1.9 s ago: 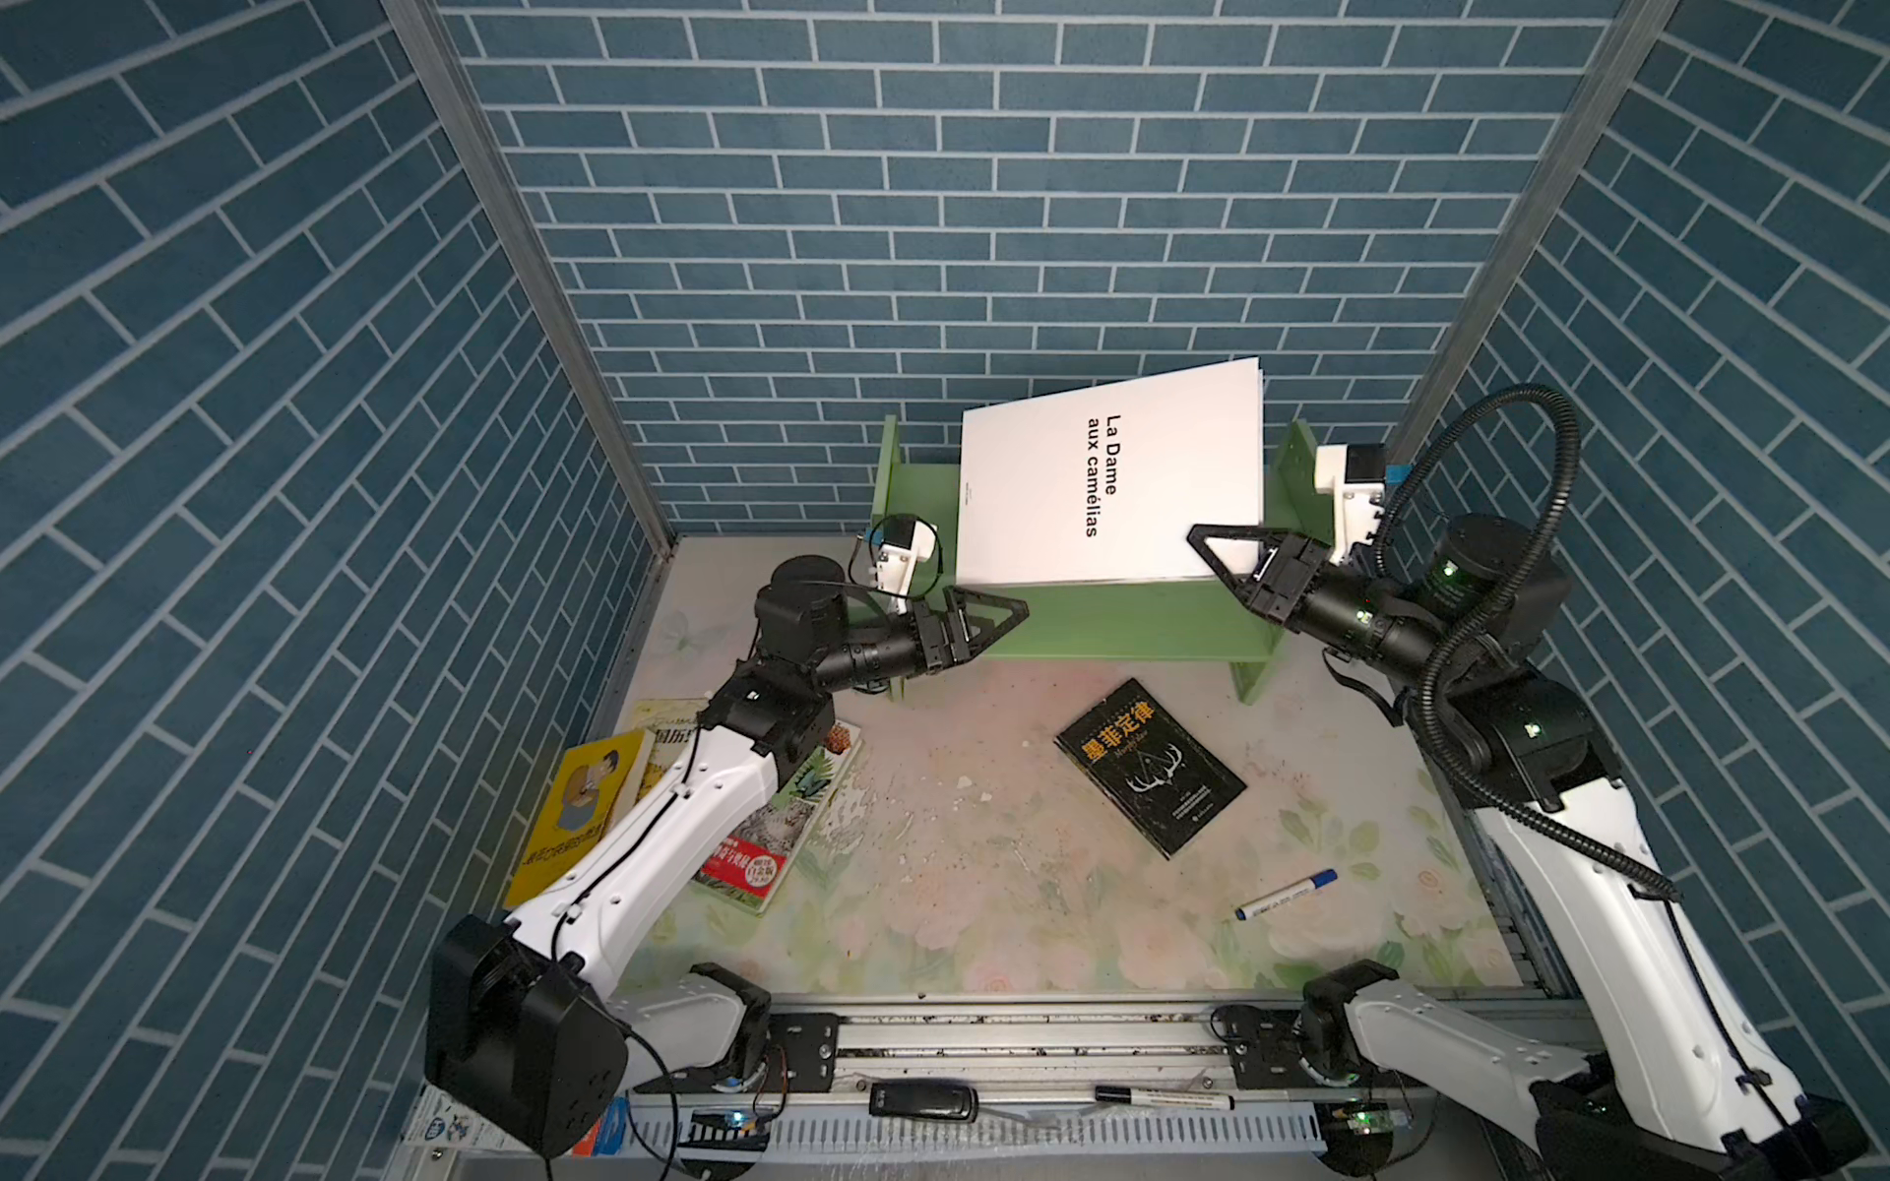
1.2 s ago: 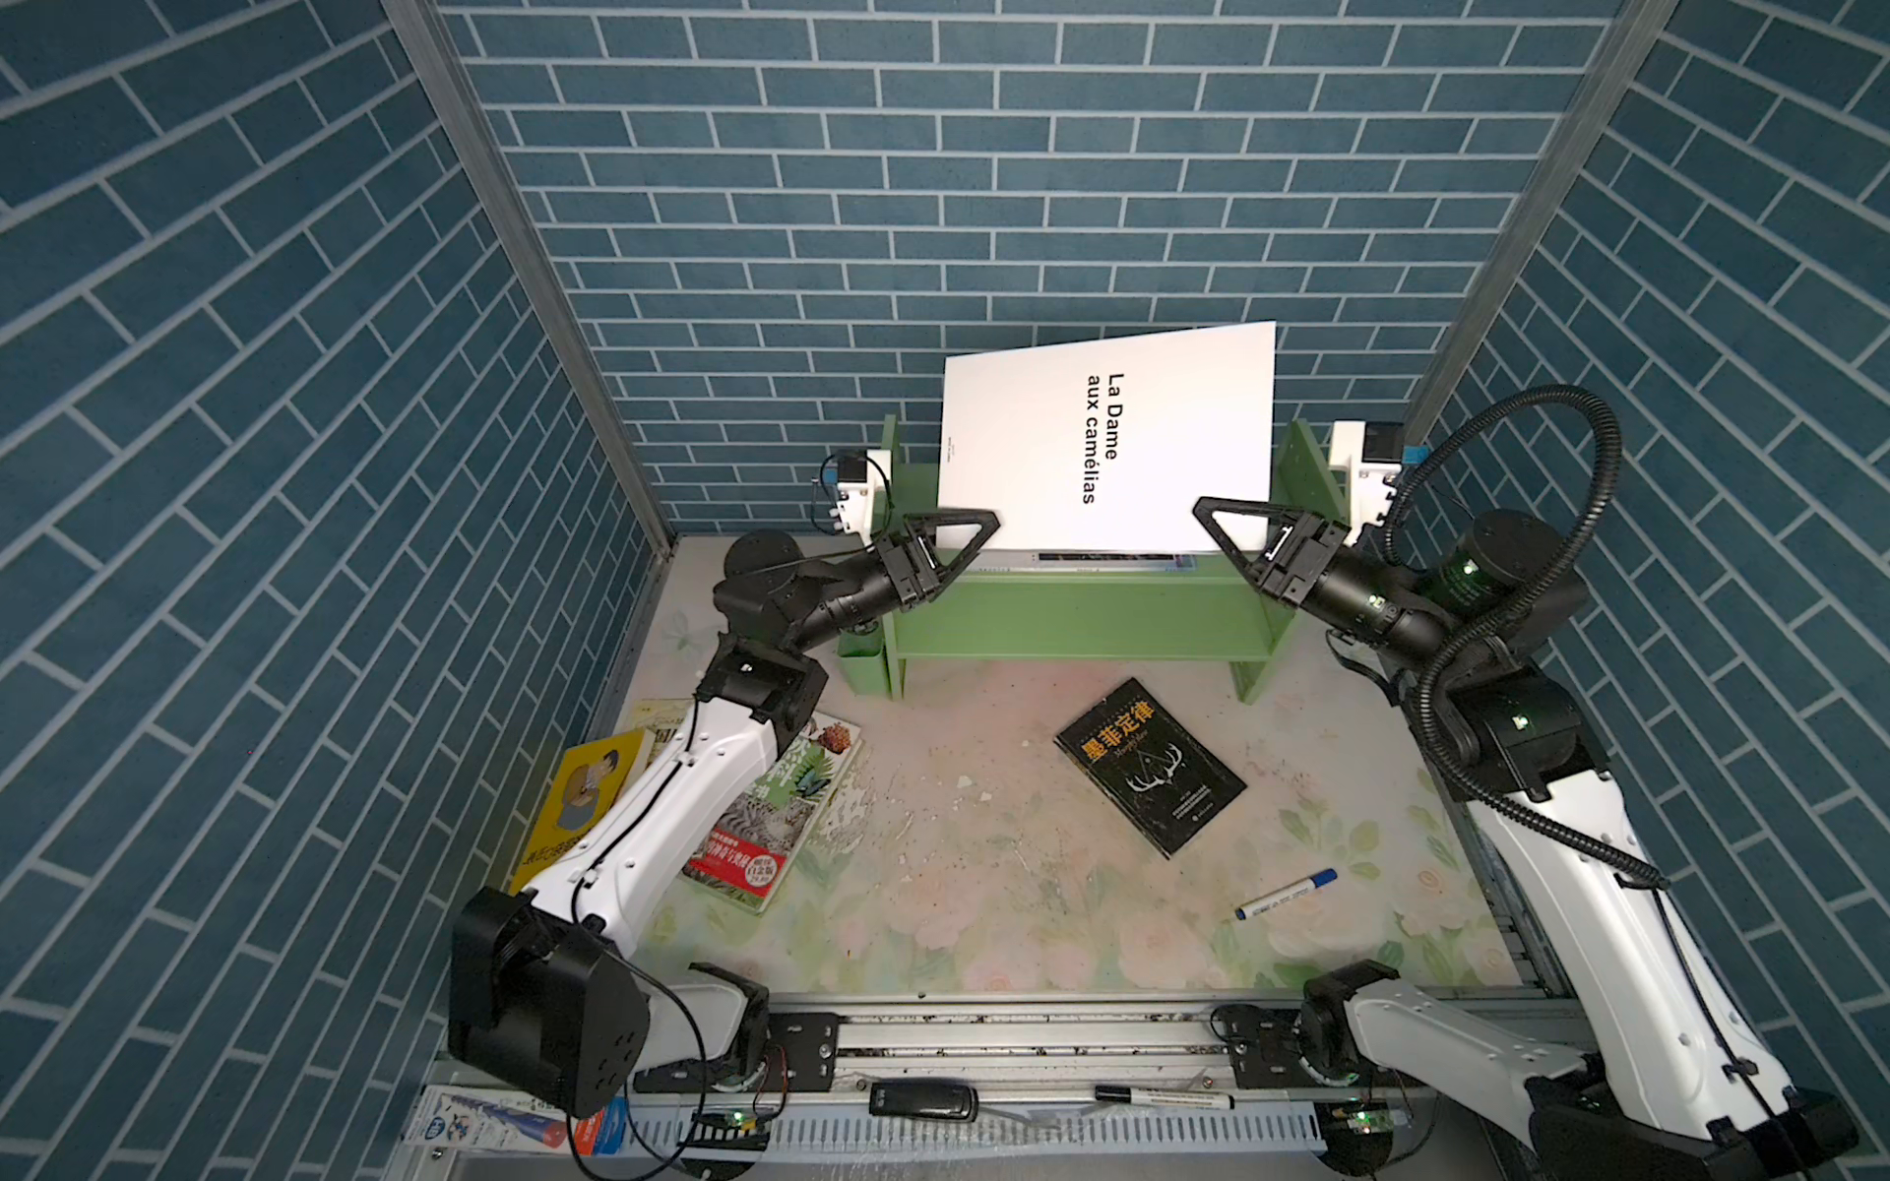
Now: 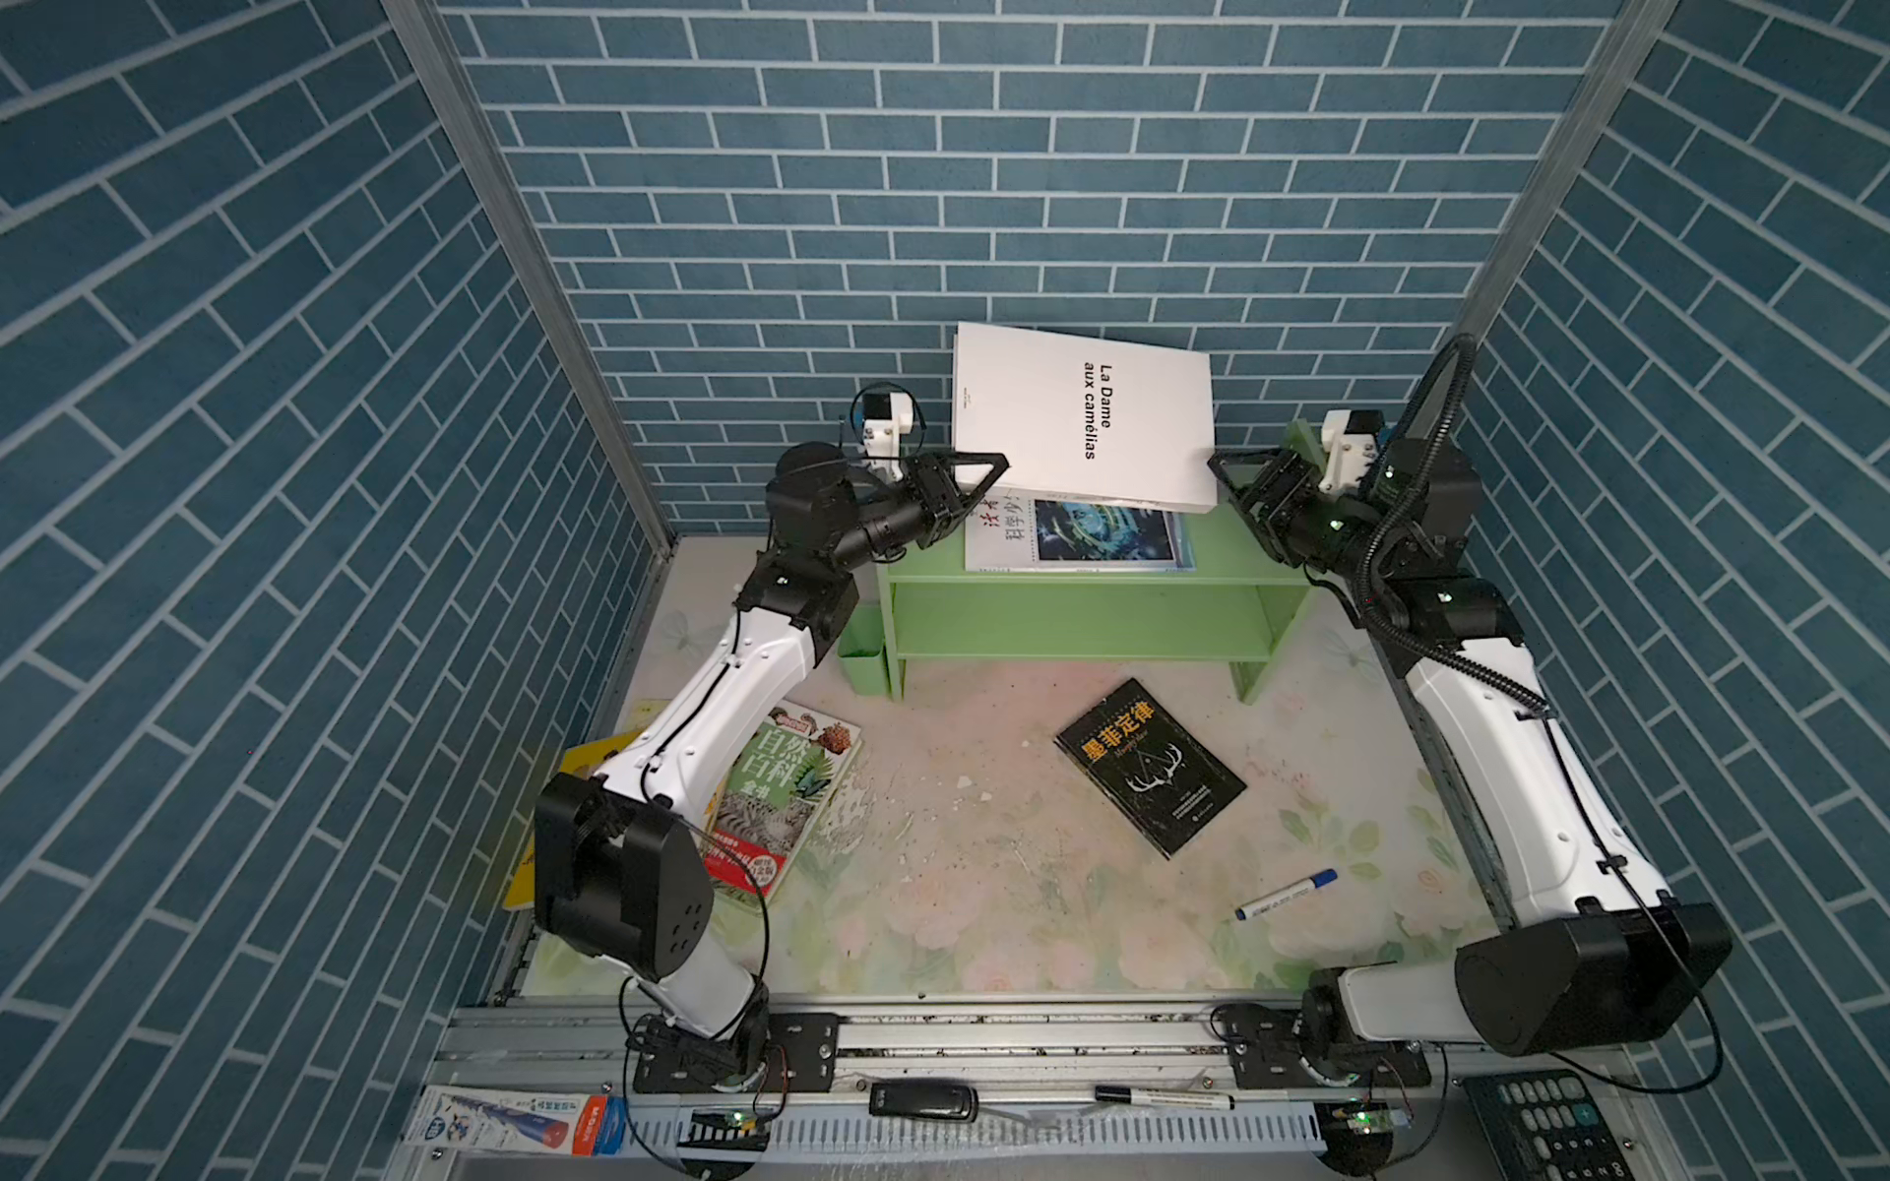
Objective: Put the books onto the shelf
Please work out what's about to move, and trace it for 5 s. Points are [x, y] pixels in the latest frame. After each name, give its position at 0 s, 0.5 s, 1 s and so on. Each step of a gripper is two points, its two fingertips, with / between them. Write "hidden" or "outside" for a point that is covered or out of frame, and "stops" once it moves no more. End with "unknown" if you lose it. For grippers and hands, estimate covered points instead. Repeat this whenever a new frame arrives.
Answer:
white book with black title: [1084, 416] [1071, 453] [1065, 466] [1072, 455] [1072, 469] [1073, 475] [1075, 478] [1075, 481] [1075, 481] stops
robot's left gripper: [996, 468]/[1002, 459] [985, 494]/[994, 481] [978, 482]/[983, 468] [991, 482]/[996, 467] [996, 498]/[1001, 483] [997, 504]/[1002, 490] [1000, 506]/[1005, 492] [997, 511]/[1002, 497] stops
robot's right gripper: [1213, 460]/[1233, 493] [1209, 477]/[1238, 505] [1190, 485]/[1220, 509] [1192, 482]/[1223, 506] [1173, 489]/[1206, 509] [1169, 492]/[1203, 512] stops

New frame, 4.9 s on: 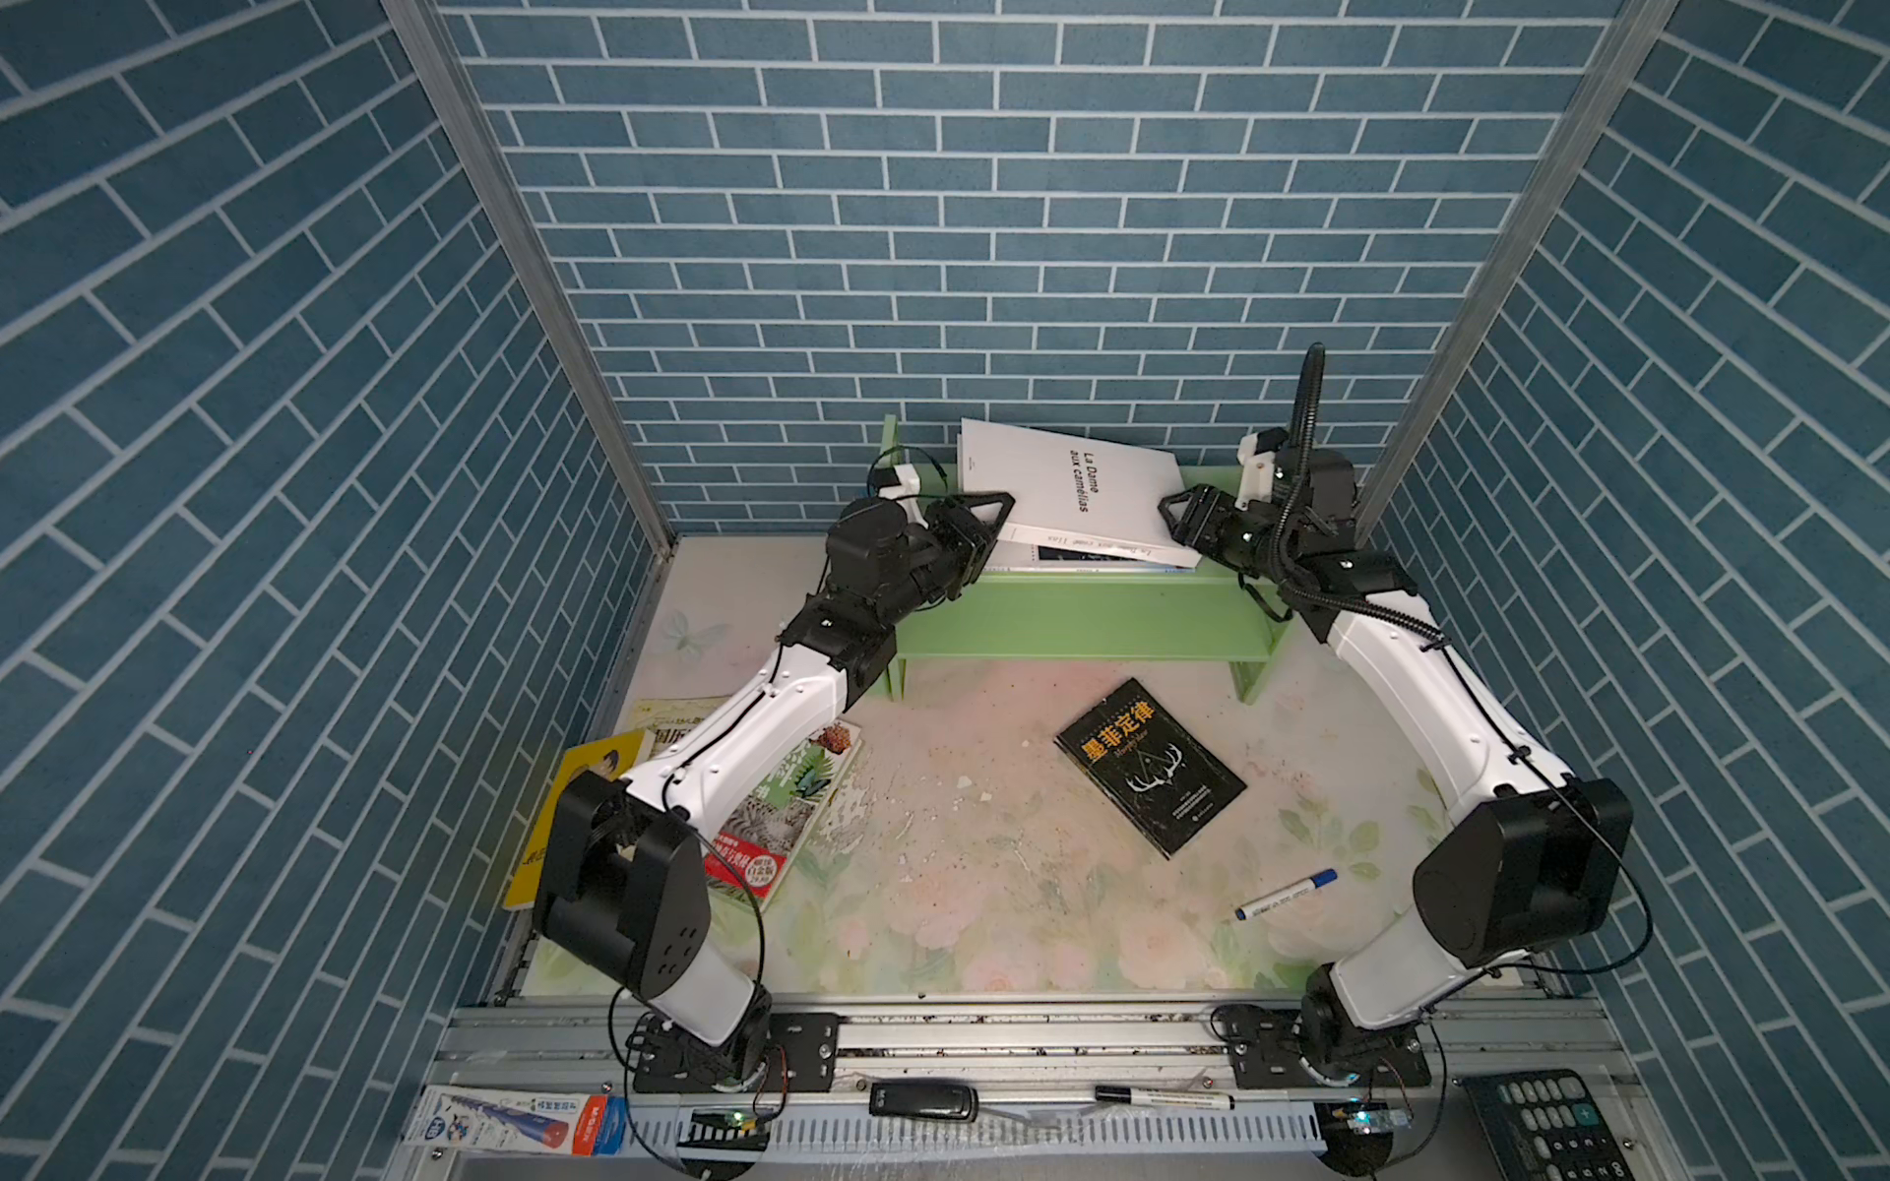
robot's left gripper: [999, 521]/[1009, 498] [983, 549]/[1011, 503] [945, 557]/[993, 509] [931, 538]/[991, 501] [938, 540]/[1001, 509] [920, 543]/[987, 525] [961, 708]/[1028, 715] [805, 752]/[879, 728] [707, 820]/[768, 763] [647, 881]/[692, 804] [632, 871]/[666, 795]
robot's right gripper: [1162, 505]/[1197, 522] [1162, 508]/[1197, 524] [1162, 508]/[1197, 525] [1161, 508]/[1197, 524] [1160, 509]/[1197, 525] [1189, 522]/[1231, 534] [1226, 714]/[1277, 741] [1181, 759]/[1223, 798] [1075, 739]/[1116, 769] [1030, 701]/[1068, 729] [1034, 700]/[1072, 729]

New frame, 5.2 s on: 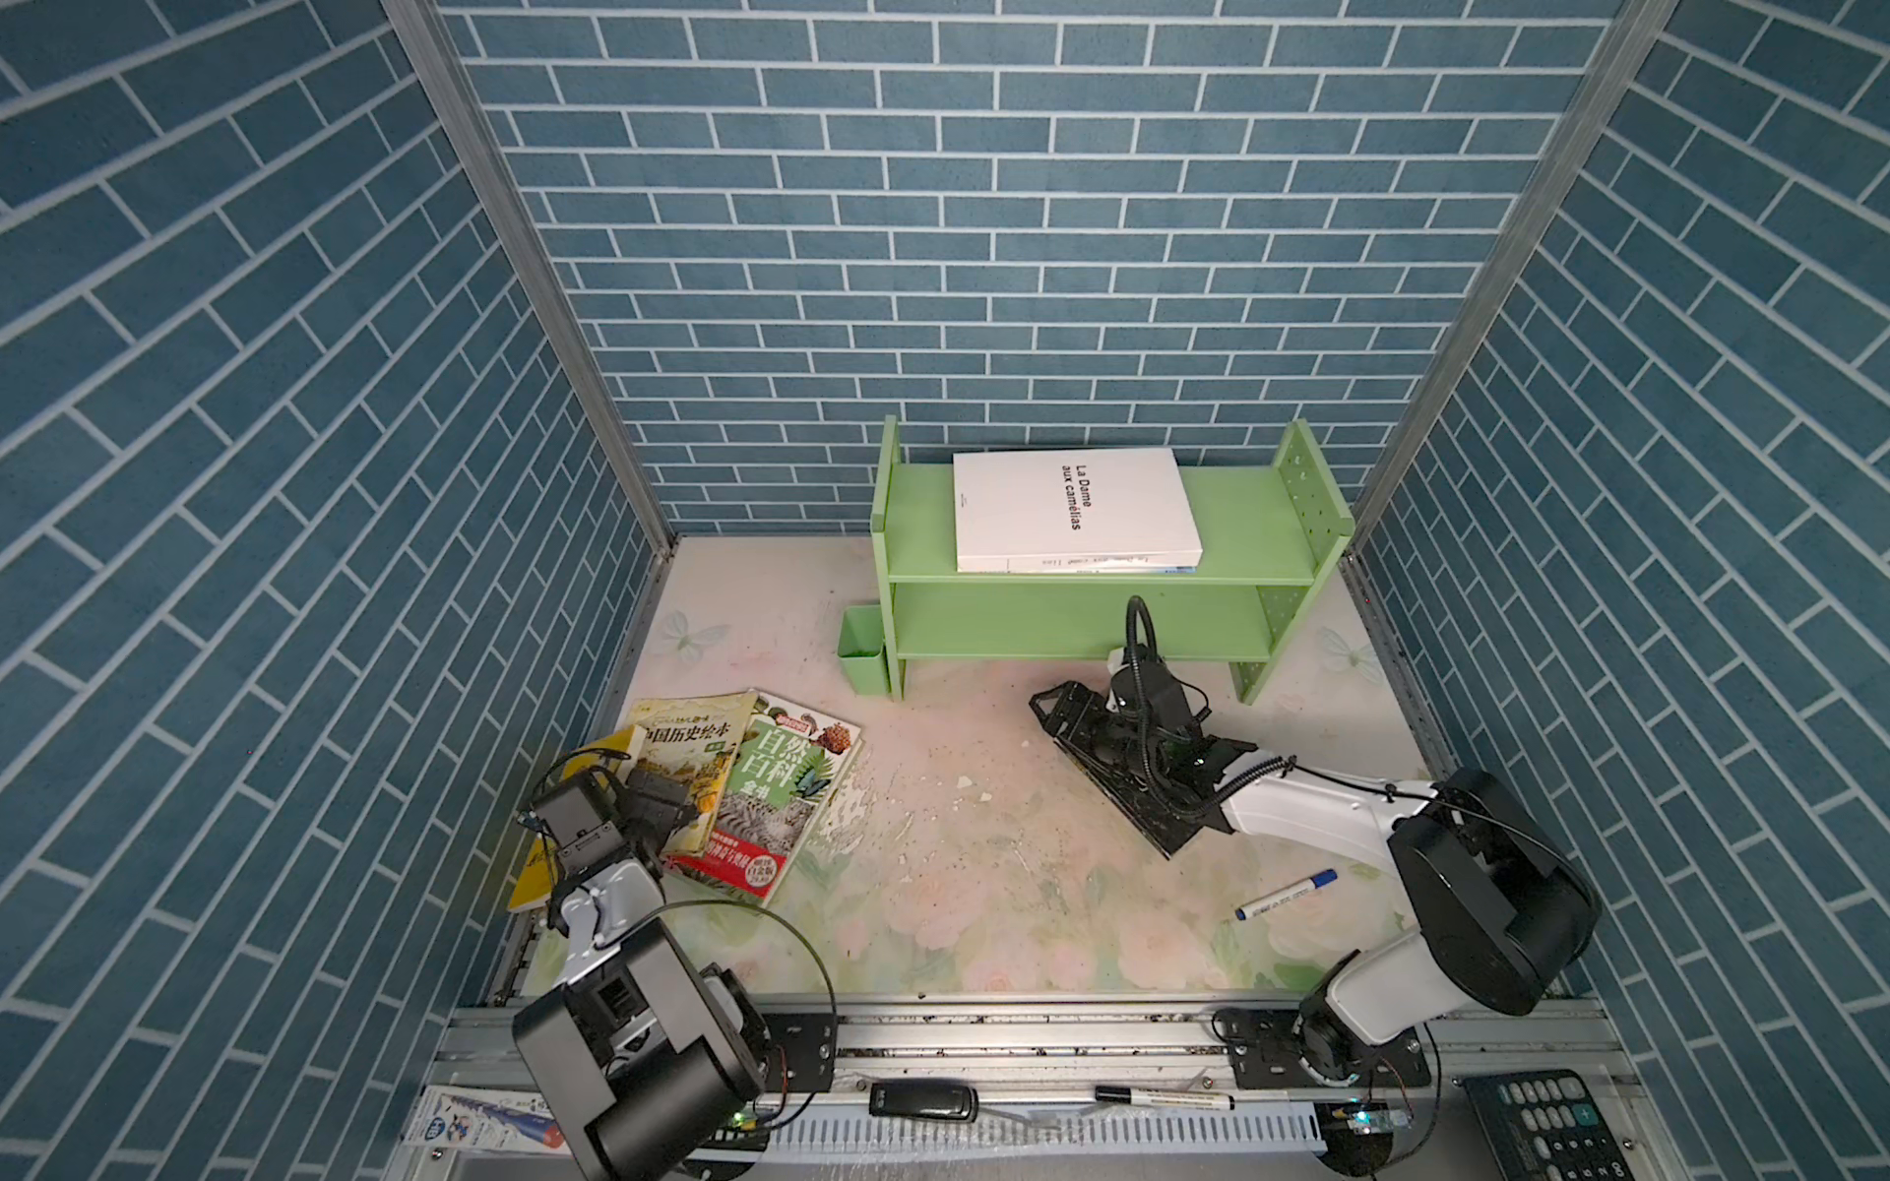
green and red nature book: [768, 797] [788, 777] [836, 756] [835, 756] [834, 758] [853, 771] [906, 795] [905, 799] [904, 802] [922, 811] [968, 824]
yellow illustrated history book: [676, 774] [682, 746] [693, 730] stops
robot's left gripper: [633, 854]/[664, 782] [662, 819]/[695, 757] [758, 819]/[805, 772] [764, 725]/[815, 682] [766, 705]/[820, 667] [796, 709]/[853, 679] [883, 734]/[937, 707] [828, 755]/[894, 732] [808, 785]/[874, 761] [827, 782]/[889, 760] [896, 849]/[955, 836]
robot's right gripper: [1034, 700]/[1072, 729] [1021, 686]/[1062, 714] [1018, 693]/[1060, 720] [1022, 702]/[1064, 729] [1001, 709]/[1042, 735] [985, 714]/[1026, 739] [985, 725]/[1025, 750] [1005, 764]/[1051, 787] [960, 786]/[1005, 805] [949, 776]/[994, 796] [983, 721]/[1026, 743]

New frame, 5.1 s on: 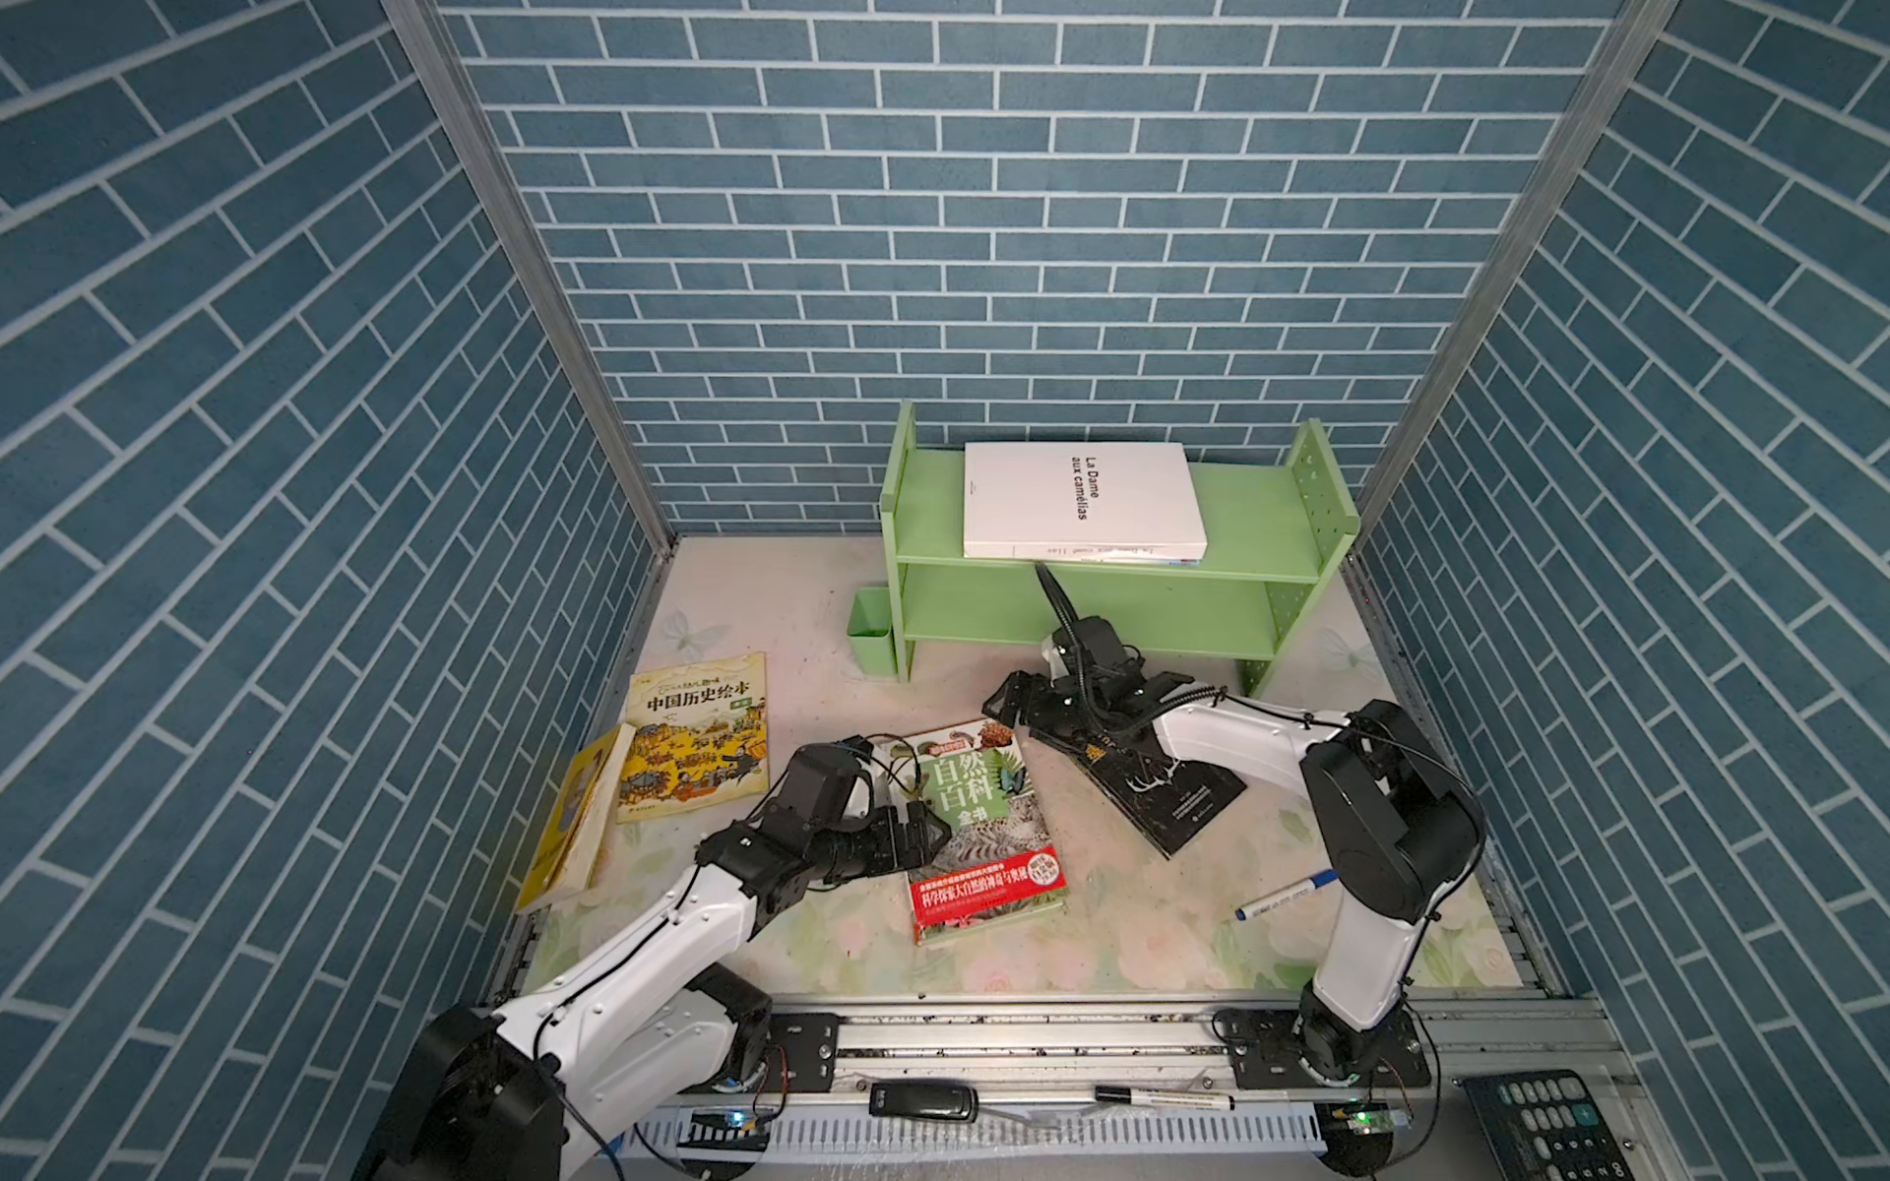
green and red nature book: [978, 827] [978, 827] [974, 827] [973, 810] [967, 797] [925, 807] [821, 844] [825, 843] [851, 834] [898, 813] [945, 792]
robot's left gripper: [889, 850]/[950, 835] [884, 871]/[946, 845] [886, 869]/[945, 827] [912, 846]/[965, 805] [929, 821]/[974, 783] [950, 734]/[976, 711] [811, 778]/[866, 733] [743, 856]/[804, 802] [796, 825]/[843, 780] [837, 796]/[879, 753] [898, 782]/[931, 741]
robot's right gripper: [985, 709]/[1029, 730] [979, 751]/[1027, 767] [992, 777]/[1030, 787] [995, 764]/[1017, 771] [987, 746]/[1002, 751] [960, 796]/[975, 801] [947, 796]/[970, 807] [916, 791]/[949, 807] [901, 788]/[933, 804] [933, 769]/[958, 789] [960, 767]/[975, 781]

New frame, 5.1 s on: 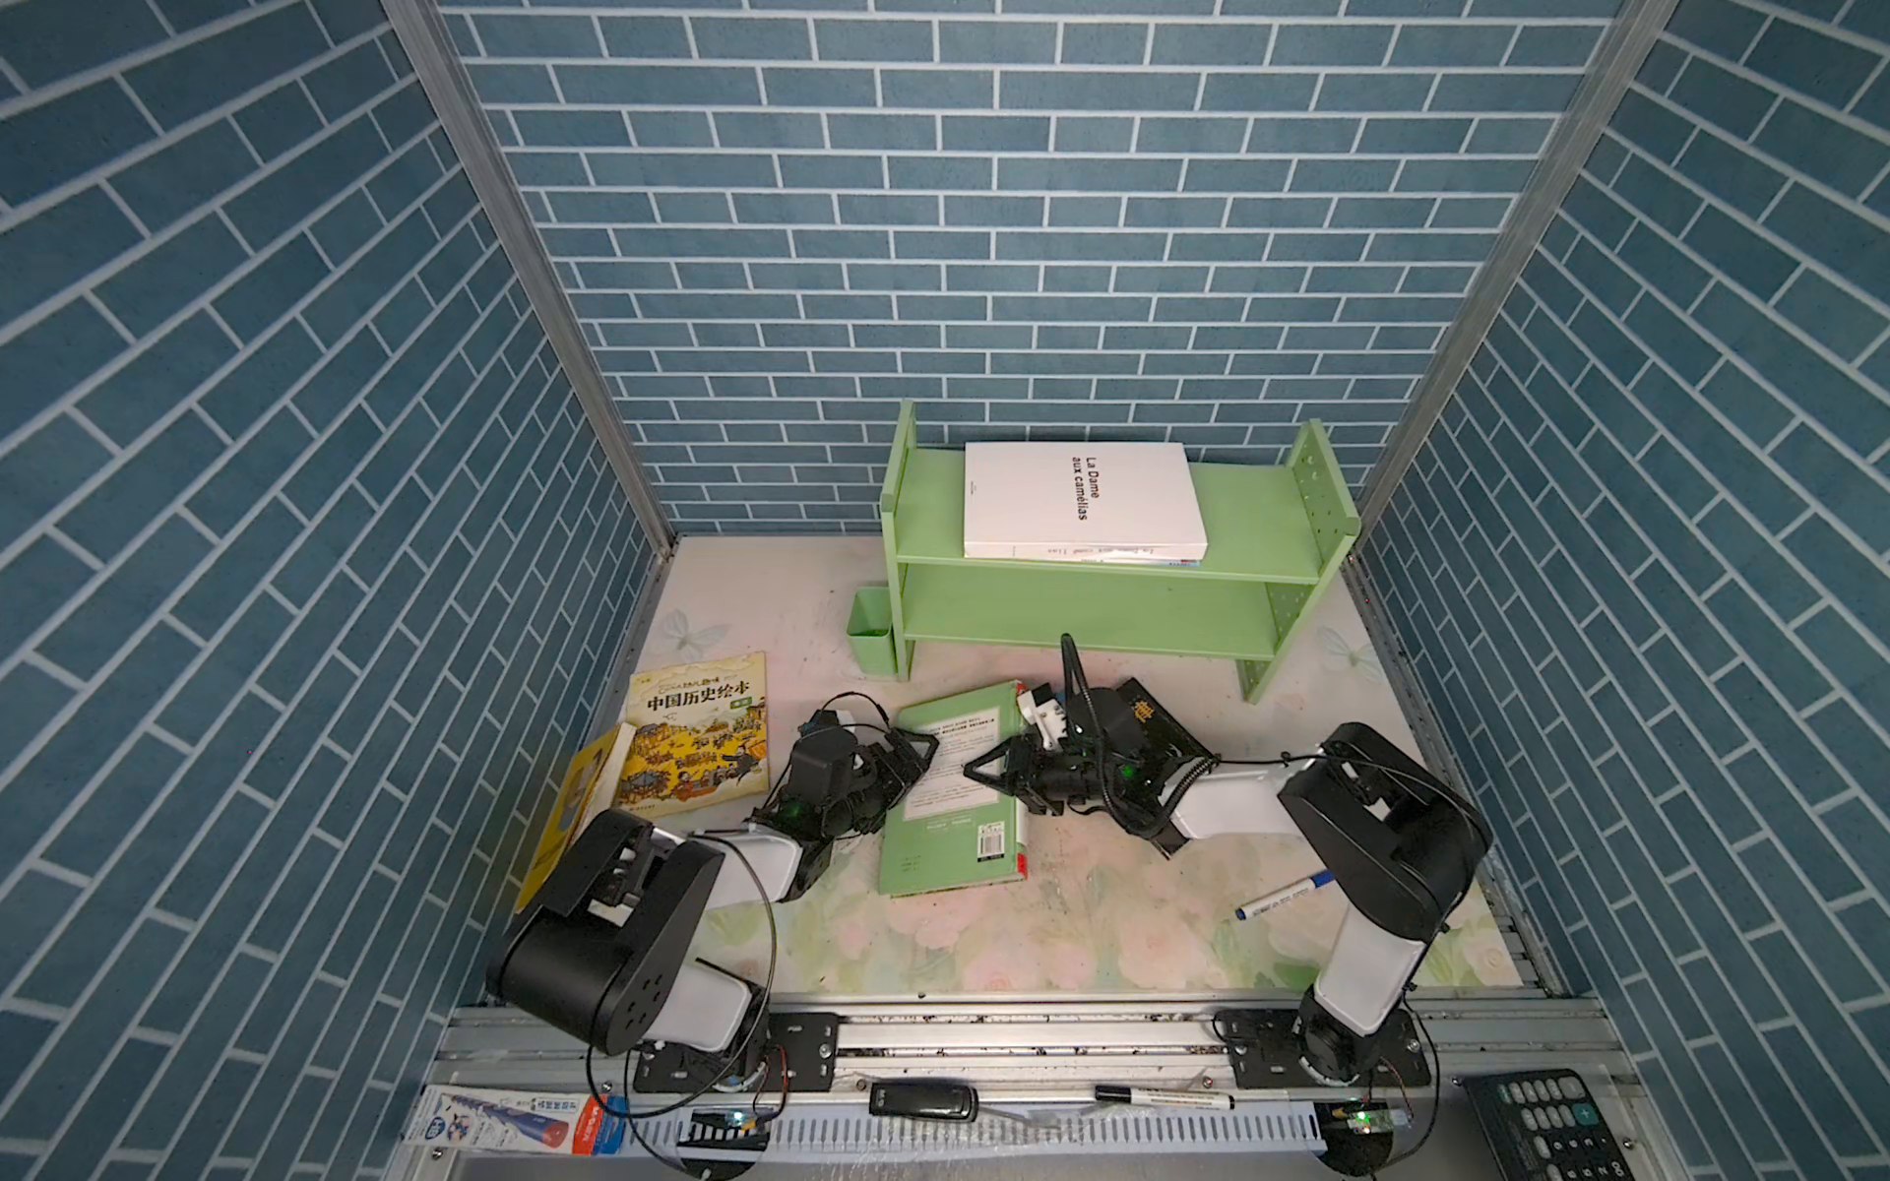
green and red nature book: [954, 788] [999, 779] [1064, 750] [1034, 764] [1002, 766] [1000, 762] [1000, 753] [1004, 741] [1001, 735] [1016, 723] [1050, 632]
robot's left gripper: [904, 788]/[938, 746] [915, 809]/[951, 764] [928, 740]/[966, 691] [941, 758]/[970, 685] [923, 783]/[949, 715] [921, 779]/[940, 735] [929, 760]/[938, 737] [939, 748]/[948, 728] [930, 745]/[941, 731] [934, 737]/[943, 729] [948, 644]/[954, 642]
robot's right gripper: [965, 771]/[980, 784] [996, 788]/[1010, 794] [1078, 744]/[1097, 735] [1036, 788]/[1046, 766] [1011, 787]/[1019, 765] [998, 777]/[1006, 756] [995, 772]/[1004, 750] [986, 779]/[1028, 717] [1142, 723]/[1226, 692] [1204, 740]/[1273, 737] [1137, 640]/[1193, 646]

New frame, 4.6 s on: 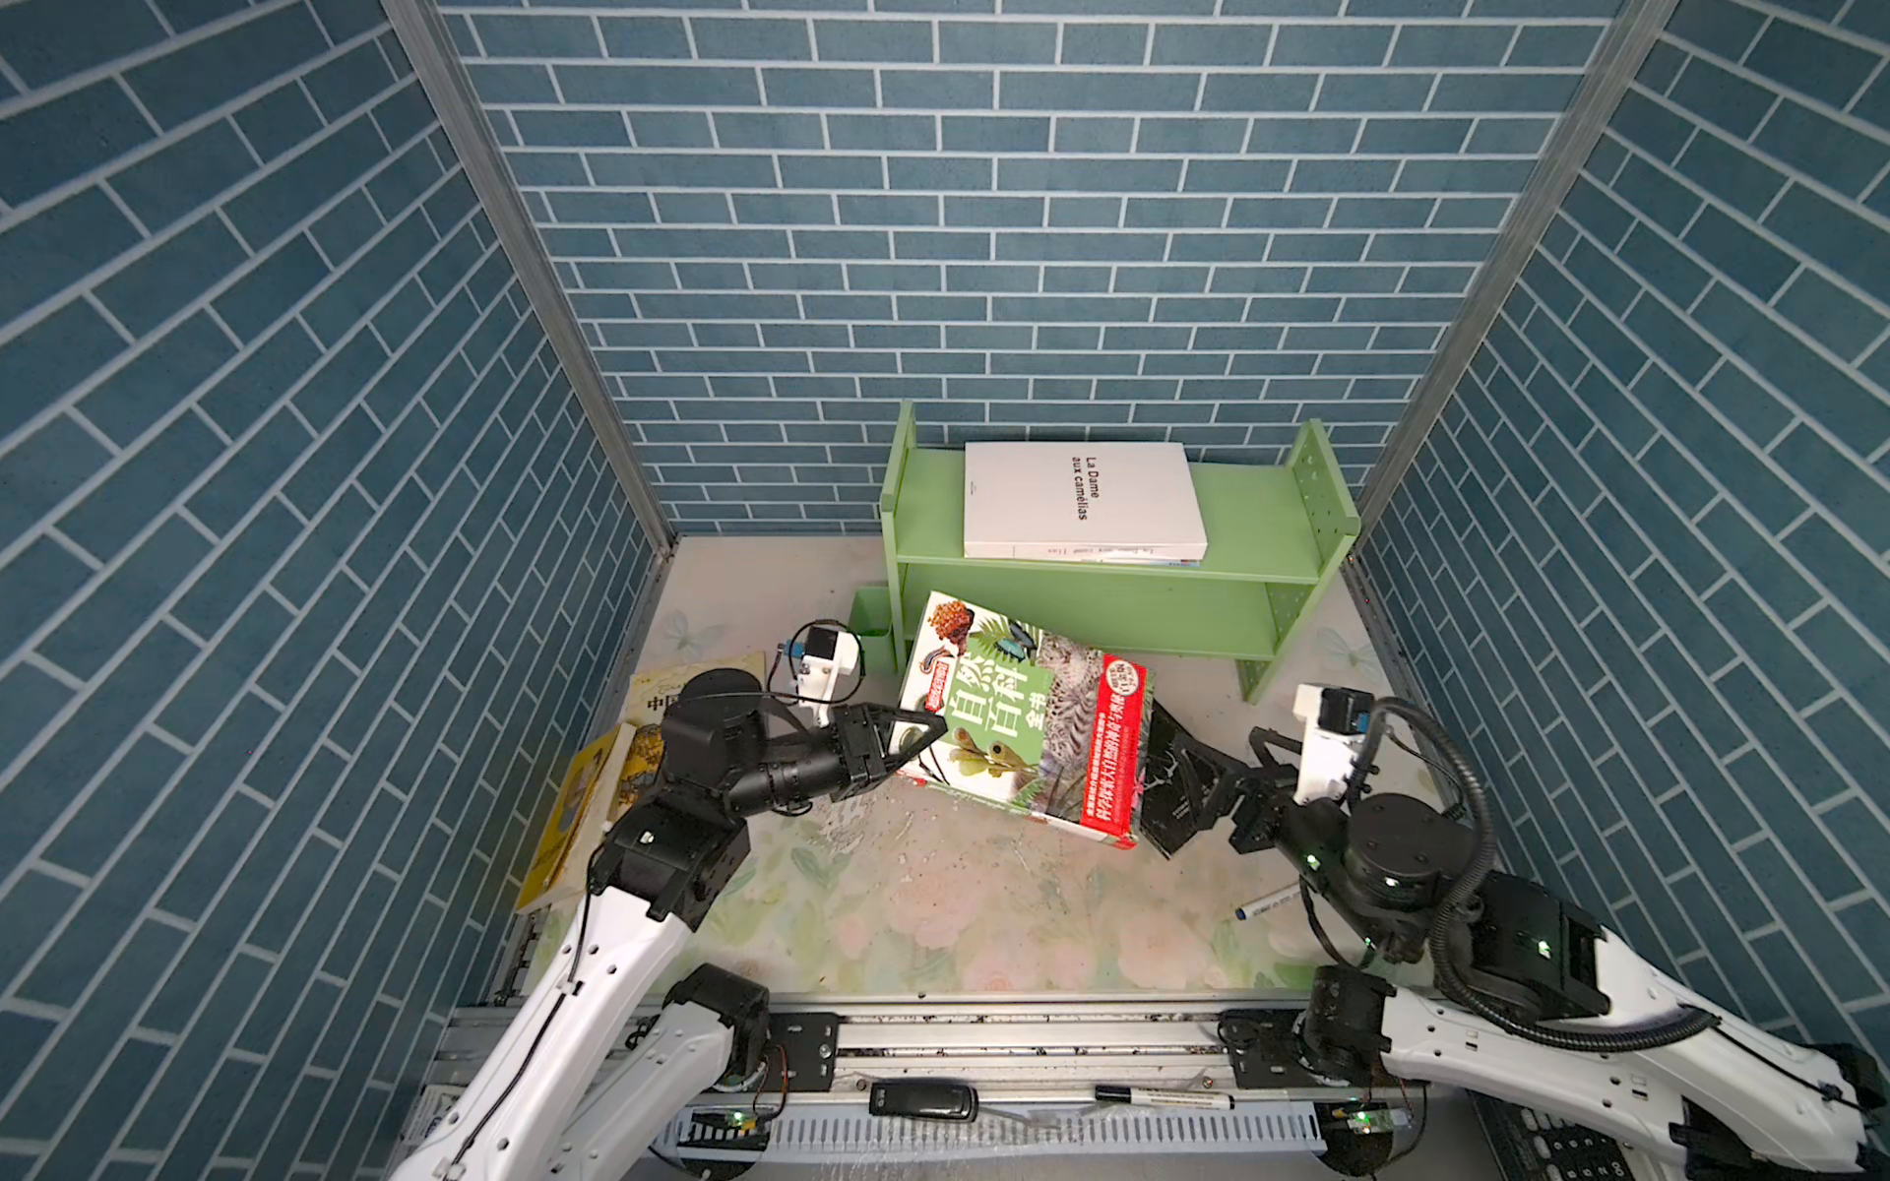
green and red nature book: [1022, 717] [1057, 611] [1104, 537] [1118, 478] [1107, 438] [1116, 439] [1119, 440] [1123, 442] [1126, 443] [1131, 436] [1131, 396]
robot's left gripper: [936, 730]/[944, 723] [957, 620]/[964, 618] [1002, 489]/[1008, 482] [1021, 432]/[1024, 418] [1015, 413]/[1024, 398] [1037, 400]/[1048, 384] [1037, 411]/[1048, 394] [1040, 411]/[1051, 394] [1045, 415]/[1056, 398] [1047, 415]/[1057, 398] [1046, 391]/[1055, 374]
robot's right gripper: [1177, 737]/[1249, 732] [1121, 620]/[1171, 624] [1157, 576]/[1177, 592] [1159, 496]/[1168, 517] [1181, 425]/[1195, 465] [1192, 415]/[1219, 462] [1222, 405]/[1255, 451] [1215, 438]/[1245, 481] [1205, 457]/[1230, 506] [1199, 467]/[1212, 497] [1214, 405]/[1226, 431]

